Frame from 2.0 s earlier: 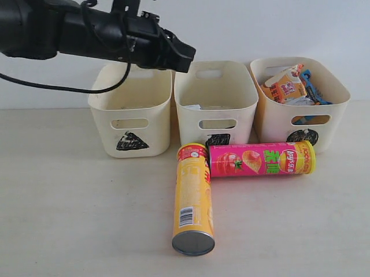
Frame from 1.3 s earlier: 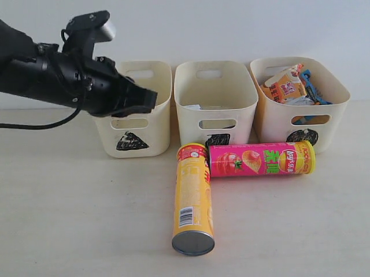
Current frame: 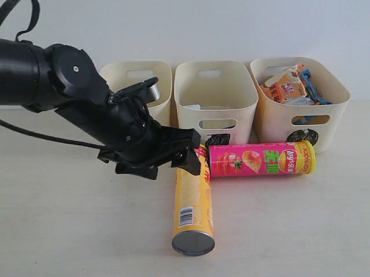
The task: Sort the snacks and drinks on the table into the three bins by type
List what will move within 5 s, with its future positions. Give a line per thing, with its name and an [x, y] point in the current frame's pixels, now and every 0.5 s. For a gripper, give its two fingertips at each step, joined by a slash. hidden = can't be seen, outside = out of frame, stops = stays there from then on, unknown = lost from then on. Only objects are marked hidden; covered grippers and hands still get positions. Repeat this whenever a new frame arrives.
yellow chips can: [193, 197] [193, 197] [186, 197] [176, 204] [136, 148] [133, 43] [160, 29] [153, 42] [149, 71] [146, 95] [146, 99]
robot's left gripper: [160, 175]/[199, 170] [175, 181]/[214, 179] [173, 191]/[210, 193] [168, 195]/[201, 203] [125, 139]/[159, 155] [116, 25]/[153, 35] [145, 14]/[176, 26] [139, 38]/[168, 46] [139, 66]/[165, 74] [129, 76]/[164, 84] [103, 35]/[140, 41]

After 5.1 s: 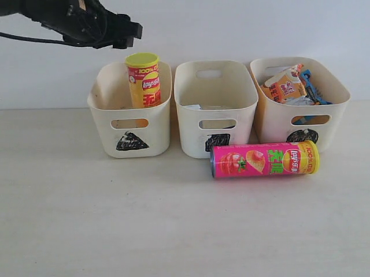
pink chips can: [265, 159] [265, 159] [265, 159] [265, 159] [265, 159] [265, 159] [265, 159] [265, 159] [264, 167] [263, 171] [250, 140]
robot's left gripper: [99, 38]/[131, 41] [157, 75]/[158, 77] [193, 132]/[195, 138] [233, 144]/[238, 187] [265, 141]/[273, 189] [262, 137]/[274, 180] [269, 143]/[277, 185] [269, 145]/[276, 185] [263, 149]/[268, 180] [264, 152]/[268, 186] [255, 129]/[275, 166]

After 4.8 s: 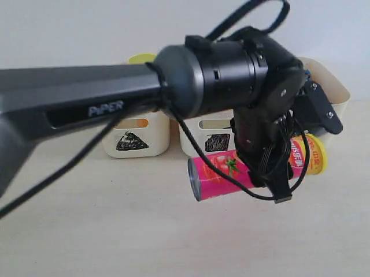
pink chips can: [257, 167] [240, 99] [145, 17] [93, 0] [92, 35] [108, 60] [112, 84] [112, 107] stops
robot's left gripper: [256, 148]/[271, 183] [228, 80]/[254, 115] outside outside [79, 28]/[112, 29] [97, 58]/[125, 61] [96, 58]/[128, 62] [98, 45]/[101, 45] [61, 39]/[64, 39] outside outside

